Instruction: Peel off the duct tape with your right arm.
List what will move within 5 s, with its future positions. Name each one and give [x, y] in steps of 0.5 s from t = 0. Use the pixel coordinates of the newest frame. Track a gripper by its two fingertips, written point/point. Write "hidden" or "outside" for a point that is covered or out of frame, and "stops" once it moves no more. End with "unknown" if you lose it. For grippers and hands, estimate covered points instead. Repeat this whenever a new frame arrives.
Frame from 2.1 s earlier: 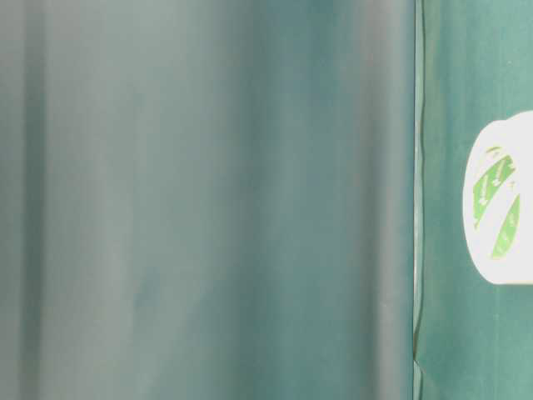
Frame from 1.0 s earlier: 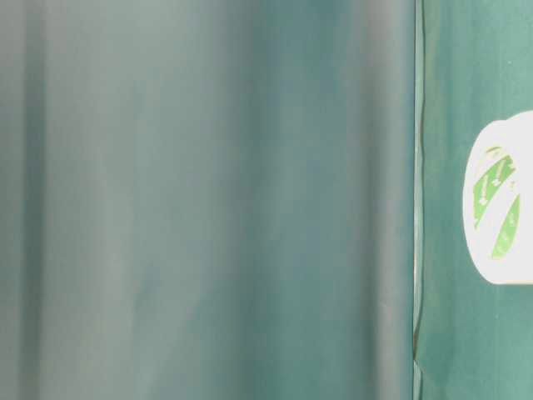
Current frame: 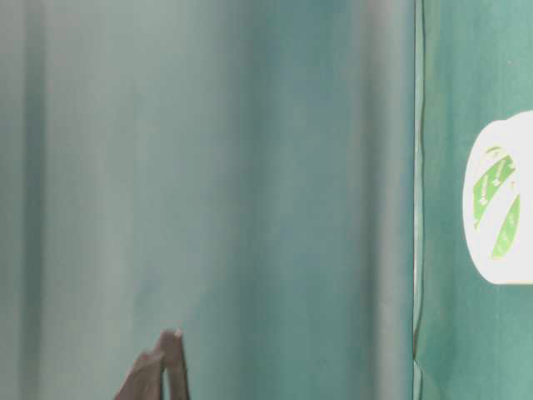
white duct tape roll: [510, 201] [510, 201] [510, 201] [510, 201] [510, 201] [509, 202] [508, 202] [488, 202] [438, 201] [368, 174] [300, 147]
left gripper: [178, 332]/[169, 332] [211, 266]/[200, 264] [284, 235]/[273, 231] [382, 227]/[372, 219] [463, 219]/[456, 210] [490, 214]/[486, 207] [517, 209]/[516, 205] [519, 203]/[514, 202] [485, 195]/[468, 196] [406, 162]/[393, 164] [329, 131]/[319, 134]

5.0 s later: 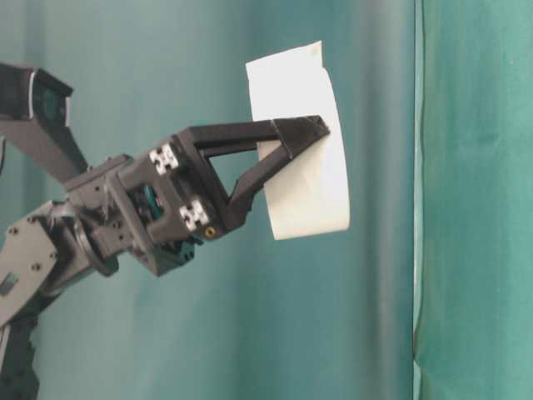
white duct tape roll: [300, 148] [288, 141] [279, 136] [280, 137] [285, 142] [287, 145] [291, 150] [299, 159] [300, 167] [299, 172] [294, 182]
left gripper: [329, 131]/[320, 134] [315, 117]/[306, 123] [303, 107]/[295, 115] [304, 109]/[296, 117] [311, 116]/[302, 123] [314, 121]/[305, 127] [319, 128]/[310, 134] [327, 140]/[317, 145] [330, 152]/[320, 156] [330, 157]/[320, 160] [324, 167]/[315, 169]
right gripper: outside outside outside [255, 25]/[250, 46] [269, 53]/[258, 63] [268, 66]/[264, 67] [267, 70]/[265, 69] [267, 75]/[266, 75] [269, 83]/[268, 82] [271, 88]/[269, 87] [270, 97]/[268, 96]

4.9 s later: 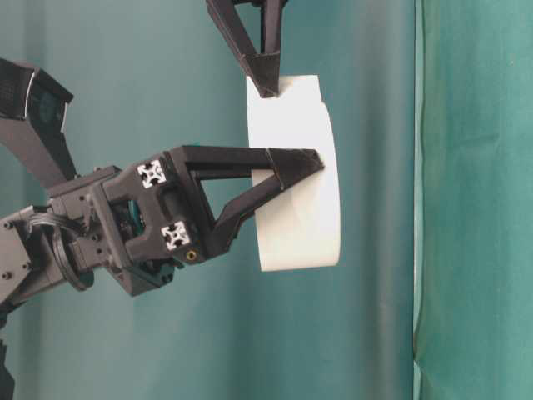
white duct tape roll: [294, 181] [296, 189] [295, 192] [295, 194] [294, 197] [319, 208] [333, 219] [347, 231] [349, 234] [346, 231] [344, 230]
left gripper: [324, 165]/[315, 168] [325, 177]/[316, 178] [325, 180]/[315, 181] [324, 183]/[315, 184] [324, 186]/[315, 187] [351, 205]/[340, 205] [366, 223]/[354, 222] [381, 241]/[368, 239] [383, 245]/[370, 243] [379, 241]/[366, 239] [377, 239]/[364, 238]
right gripper: [270, 97]/[268, 96] [271, 97]/[270, 97] [268, 99]/[267, 98] [265, 100]/[264, 99] [262, 101]/[261, 100] [262, 103]/[260, 102] [268, 91]/[265, 90] [273, 78]/[271, 78] [313, 51]/[299, 76] [337, 87]/[313, 104] [338, 115]/[317, 121]

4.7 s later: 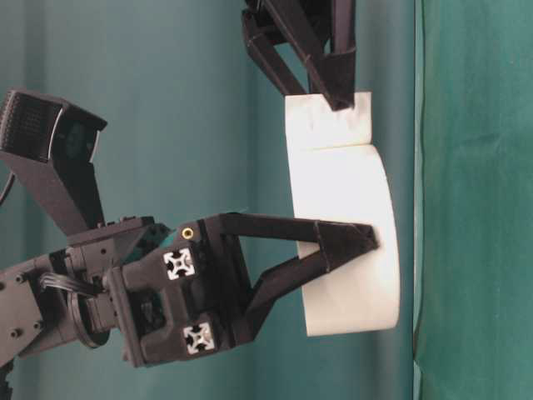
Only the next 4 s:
white duct tape roll: [345, 230] [343, 231] [341, 231] [343, 236] [347, 242] [355, 259] [365, 299] [360, 318] [360, 325]
left gripper: [377, 240]/[364, 238] [377, 239]/[364, 237] [377, 238]/[364, 236] [382, 246]/[367, 241] [390, 261]/[372, 250] [403, 291]/[382, 273] [421, 364]/[396, 332] [424, 397]/[398, 362] [429, 398]/[401, 373]
right gripper: [343, 109]/[316, 118] [335, 119]/[318, 123] [326, 129]/[320, 129] [322, 134]/[319, 133] [319, 136]/[317, 134] [317, 137]/[314, 135] [313, 139]/[311, 137] stops

